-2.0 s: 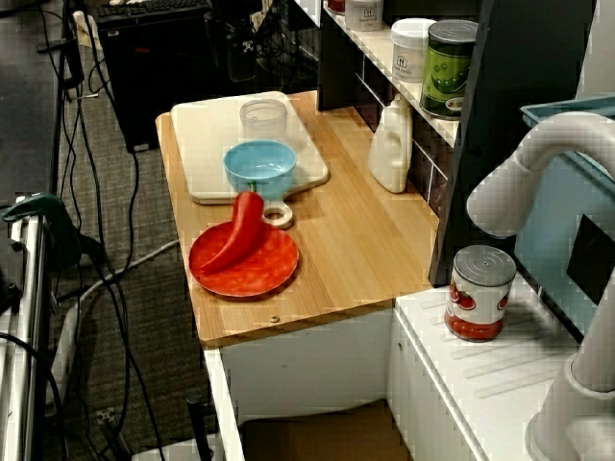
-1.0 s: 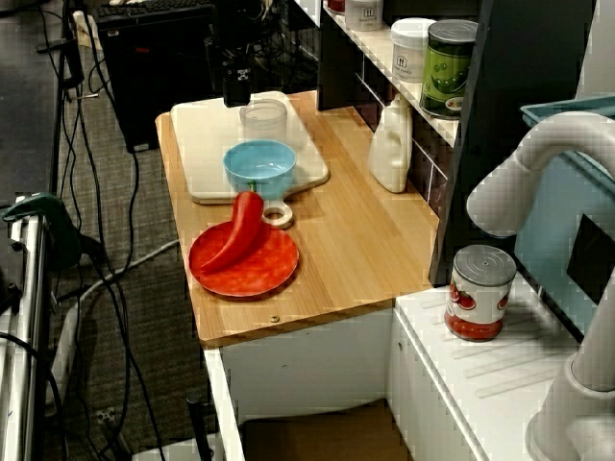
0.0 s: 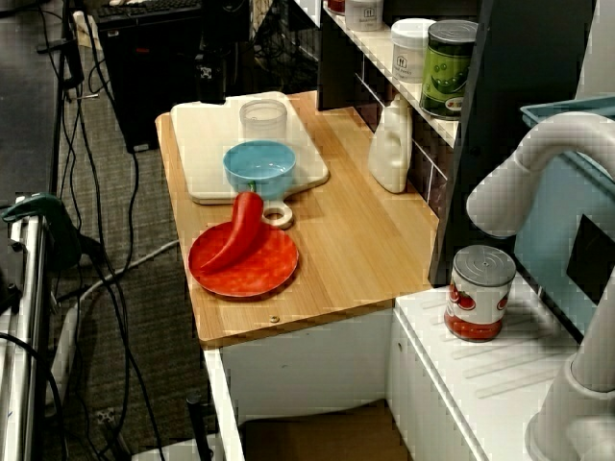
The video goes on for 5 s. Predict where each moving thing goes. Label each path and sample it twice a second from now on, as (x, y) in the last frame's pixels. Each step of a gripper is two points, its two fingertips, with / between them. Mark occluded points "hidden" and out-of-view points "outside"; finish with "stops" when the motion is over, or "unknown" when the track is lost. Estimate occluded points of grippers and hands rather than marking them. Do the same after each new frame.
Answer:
black robot gripper: (211, 102)/(229, 87) (208, 95)/(247, 87) (214, 90)/(260, 87) (223, 85)/(272, 87) (197, 83)/(249, 85) (169, 92)/(223, 96) (161, 112)/(215, 122) (160, 144)/(214, 154) (158, 173)/(217, 180) (165, 183)/(225, 188) (183, 190)/(243, 194)

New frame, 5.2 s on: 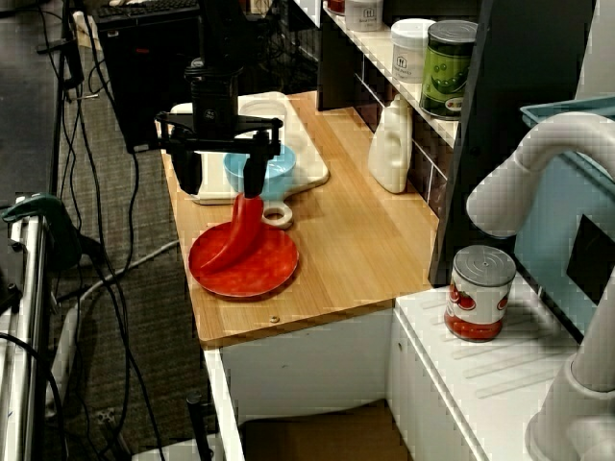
black robot gripper: (191, 192)/(252, 196) (209, 192)/(270, 194) (202, 195)/(261, 199) (185, 192)/(243, 198) (177, 186)/(234, 195) (177, 188)/(234, 198) (187, 199)/(241, 209) (204, 208)/(259, 219) (212, 211)/(269, 219) (212, 207)/(268, 217) (208, 218)/(263, 229)

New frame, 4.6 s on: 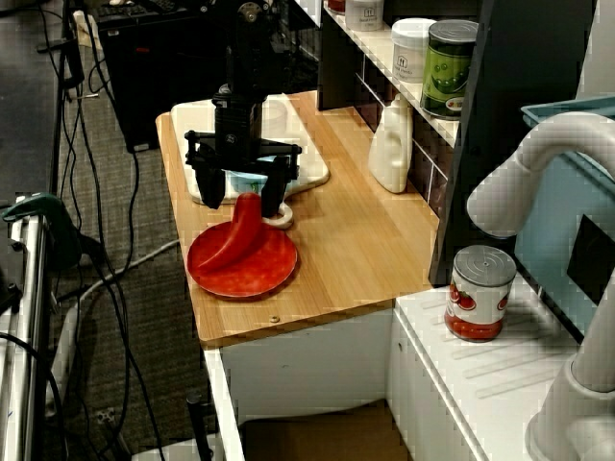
red chili pepper: (238, 231) (235, 233) (230, 234) (228, 230) (232, 219) (236, 200) (236, 179) (242, 152) (258, 126) (263, 128) (267, 130)
black robot gripper: (212, 206)/(268, 216) (207, 221)/(262, 232) (208, 231)/(256, 243) (213, 231)/(255, 242) (217, 222)/(258, 232) (219, 205)/(261, 214) (219, 185)/(260, 196) (225, 158)/(268, 168) (240, 133)/(283, 140) (246, 134)/(288, 143) (251, 136)/(291, 145)

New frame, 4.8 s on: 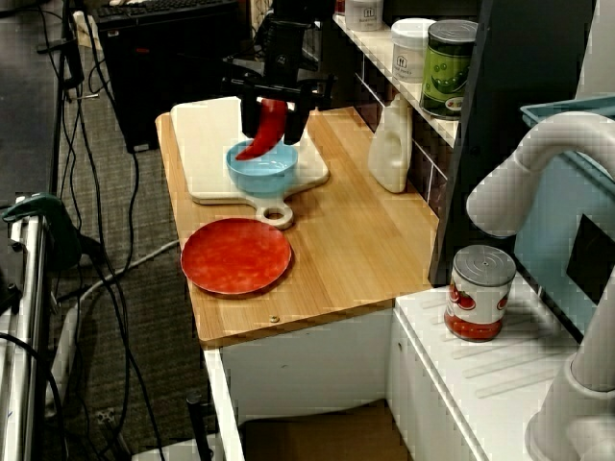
red chili pepper: (266, 130) (269, 131) (267, 136) (261, 145) (262, 147) stops
black robot gripper: (250, 135)/(290, 144) (252, 138)/(291, 145) (252, 142)/(290, 149) (246, 149)/(285, 157) (242, 151)/(285, 160) (239, 152)/(287, 163) (237, 149)/(288, 161) (237, 139)/(289, 152) (237, 130)/(289, 143) (237, 123)/(290, 136) (237, 119)/(292, 131)

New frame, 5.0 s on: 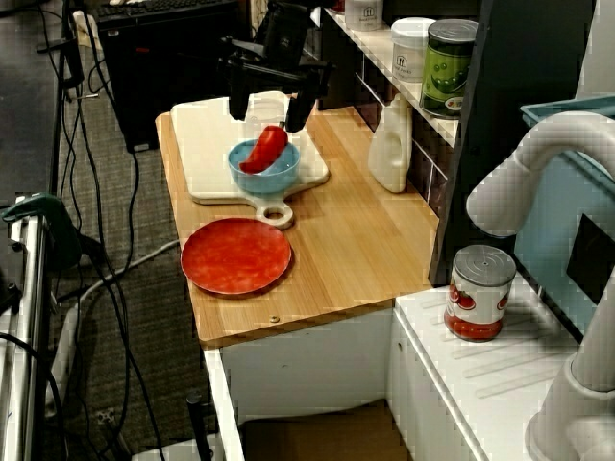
black robot gripper: (237, 119)/(292, 131) (233, 116)/(288, 123) (229, 113)/(283, 115) (231, 105)/(280, 103) (236, 93)/(278, 89) (243, 95)/(276, 90) (240, 91)/(271, 87) (234, 86)/(264, 82) (229, 80)/(258, 78) (219, 75)/(249, 73) (211, 75)/(243, 73)

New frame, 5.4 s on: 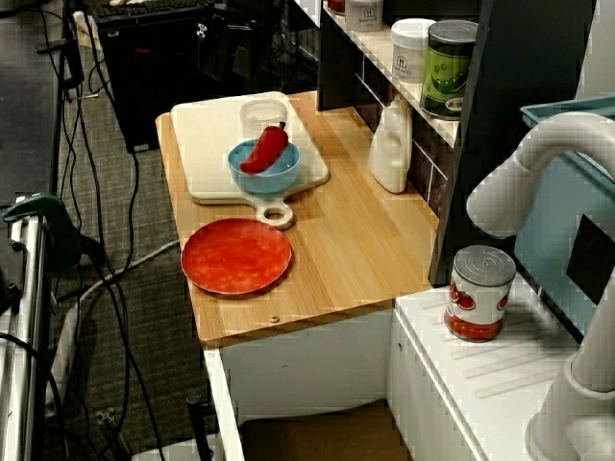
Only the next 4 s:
black robot gripper: (209, 77)/(242, 75) (207, 79)/(241, 78) (203, 77)/(237, 76) (201, 75)/(234, 74) (200, 78)/(233, 70) (203, 85)/(229, 74) (200, 85)/(221, 71) stops

